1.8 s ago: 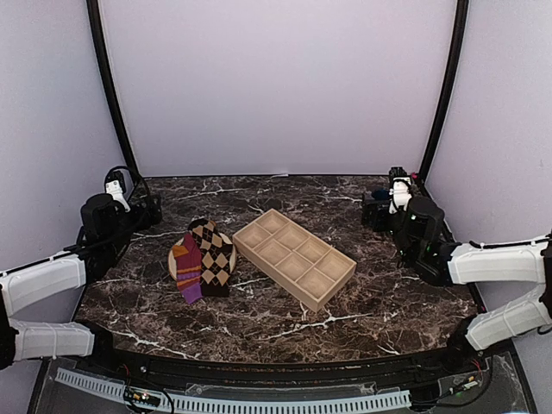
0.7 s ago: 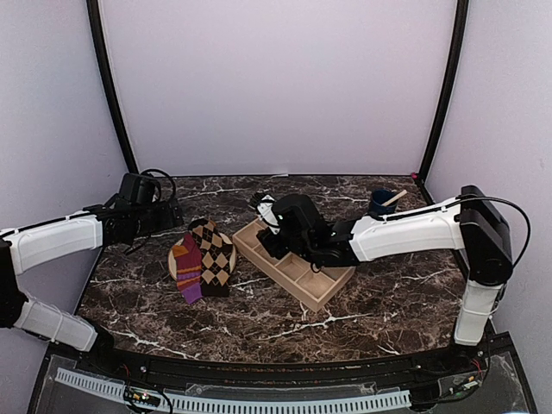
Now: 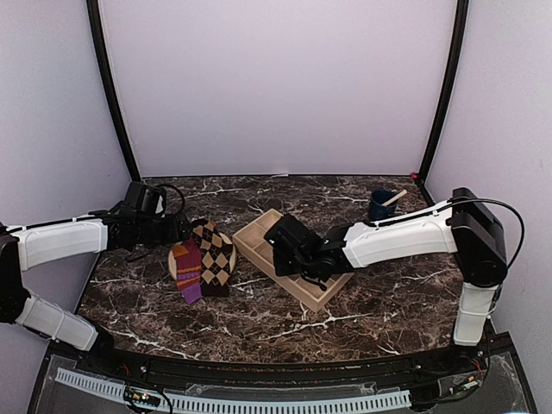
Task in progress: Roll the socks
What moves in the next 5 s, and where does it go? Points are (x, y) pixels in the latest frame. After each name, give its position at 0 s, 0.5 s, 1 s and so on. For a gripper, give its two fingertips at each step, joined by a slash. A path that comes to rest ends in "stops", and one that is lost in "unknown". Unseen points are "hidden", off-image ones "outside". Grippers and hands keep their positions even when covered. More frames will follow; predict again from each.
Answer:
wooden compartment tray: (294, 258) (294, 258) (294, 258) (294, 258) (293, 257) (292, 249) (287, 231) (279, 216) (283, 211) stops
robot's left gripper: (167, 234)/(192, 227) (173, 236)/(196, 229) (174, 237)/(197, 231) (176, 237)/(198, 230) (178, 240)/(199, 233) (178, 240)/(200, 233) (181, 243)/(202, 236) (185, 247)/(205, 240) (187, 246)/(207, 239) (183, 242)/(204, 234) (166, 246)/(185, 232)
robot's right gripper: (277, 257)/(293, 256) (288, 265)/(302, 267) (283, 267)/(304, 270) (291, 271)/(312, 275) (295, 268)/(313, 273) (300, 257)/(313, 260) (301, 235)/(310, 236) (301, 217)/(307, 216) (301, 205)/(312, 202) (287, 189)/(307, 182) (246, 277)/(259, 254)

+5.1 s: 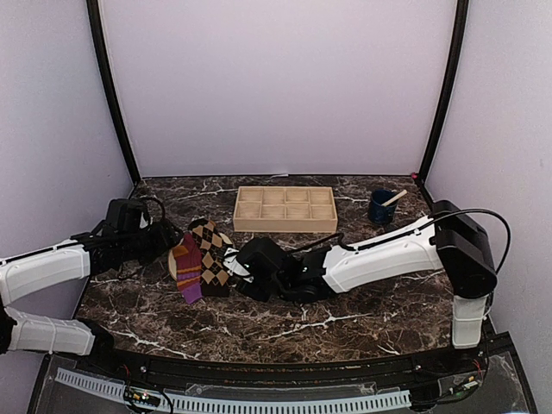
brown argyle sock: (214, 257) (214, 257) (214, 257) (214, 257) (214, 257) (214, 257) (214, 256) (214, 251) (224, 239) (261, 218) (278, 235)
robot's left gripper: (163, 247)/(182, 232) (148, 254)/(162, 234) (146, 255)/(159, 234) (147, 259)/(159, 239) (148, 260)/(160, 239) (149, 261)/(161, 240) (147, 259)/(159, 239) (146, 259)/(159, 239) (147, 246)/(162, 227) (168, 222)/(184, 208) (181, 216)/(196, 205)
robot's right gripper: (240, 281)/(253, 257) (212, 296)/(222, 269) (209, 302)/(215, 280) (212, 304)/(215, 287) (214, 297)/(216, 290) (217, 294)/(217, 294) (217, 288)/(217, 288) (215, 273)/(215, 273) (231, 226)/(231, 226) (268, 179)/(268, 179) (294, 178)/(294, 178)

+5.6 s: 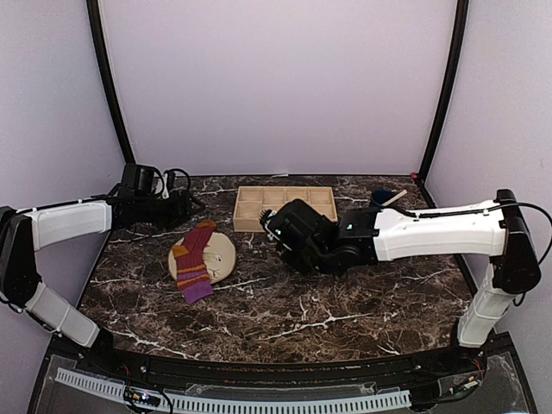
brown argyle sock: (294, 260) (297, 299) (283, 310) (273, 292) (243, 287) (263, 274) (290, 249) (259, 235) (313, 262) (321, 260) (323, 258)
robot's left gripper: (190, 217)/(205, 207) (199, 227)/(214, 217) (201, 232)/(216, 222) (202, 235)/(216, 226) (196, 225)/(211, 215) (197, 225)/(212, 216) (200, 225)/(216, 218) (174, 196)/(189, 186) (188, 214)/(203, 206) (209, 221)/(225, 218) (214, 221)/(230, 219)
robot's right gripper: (295, 238)/(295, 238) (290, 296)/(290, 296) (269, 309)/(269, 309) (259, 278)/(259, 278) (233, 257)/(233, 257) (304, 236)/(304, 236) (287, 219)/(287, 219) (277, 190)/(277, 190) (326, 231)/(326, 231) (346, 225)/(346, 225) (330, 236)/(330, 236)

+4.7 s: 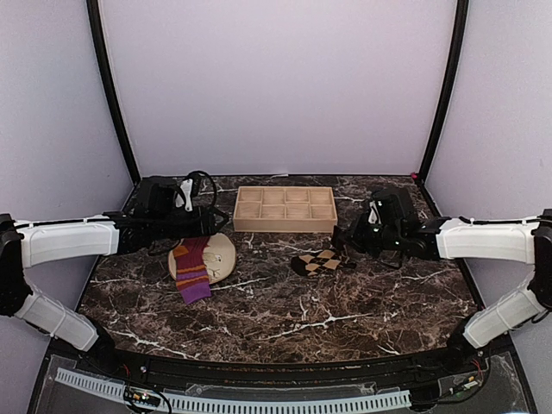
robot's left gripper: (213, 221)/(228, 218) (214, 221)/(230, 219) (215, 221)/(230, 219) (235, 218)/(250, 218) (276, 237)/(291, 239) (291, 250)/(307, 251) (292, 253)/(309, 254) (294, 254)/(310, 254) (299, 257)/(307, 257) stops
robot's right gripper: (340, 236)/(340, 236) (320, 237)/(320, 237) (304, 245)/(310, 248) (316, 232)/(325, 237) (345, 245)/(356, 250) (348, 250)/(358, 255) stops

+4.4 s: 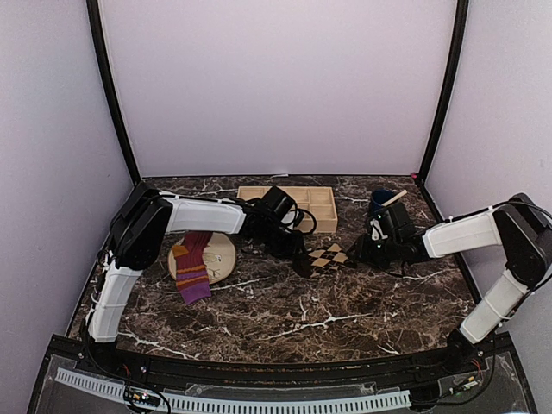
brown argyle sock: (323, 260) (323, 260) (323, 260) (323, 260) (319, 263) (315, 265) (311, 267) (306, 268) (301, 267) (301, 274) (301, 281)
robot's left gripper: (299, 257)/(306, 257) (299, 257)/(306, 257) (304, 254)/(309, 254) (305, 255)/(308, 256) (304, 251)/(308, 251) (297, 261)/(300, 261) (290, 263)/(294, 263) (278, 258)/(293, 261) (274, 249)/(289, 251) (287, 270)/(294, 271) (283, 283)/(288, 284)
robot's right gripper: (347, 253)/(358, 258) (347, 253)/(357, 257) (347, 253)/(357, 257) (347, 253)/(358, 258) (347, 253)/(357, 257) (340, 255)/(350, 257) (329, 260)/(336, 261) (322, 265)/(325, 265) (320, 264)/(321, 264) (316, 270)/(317, 271) (317, 281)/(320, 282)

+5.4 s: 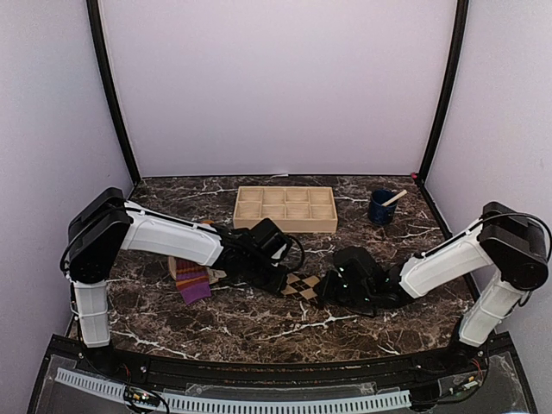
brown argyle sock: (301, 287) (293, 295) (290, 296) (291, 293) stops
robot's left gripper: (279, 285)/(284, 286) (281, 281)/(286, 283) (289, 277)/(293, 278) (293, 276)/(298, 278) (280, 257)/(293, 261) (261, 274)/(273, 278) (267, 296)/(278, 303) (268, 313)/(278, 320) (276, 315)/(285, 322) (279, 315)/(284, 318) (282, 315)/(283, 316)
robot's right gripper: (314, 288)/(319, 291) (303, 304)/(309, 305) (289, 309)/(295, 310) (283, 319)/(300, 316) (293, 302)/(310, 294) (309, 292)/(317, 287) (301, 310)/(312, 299) stops

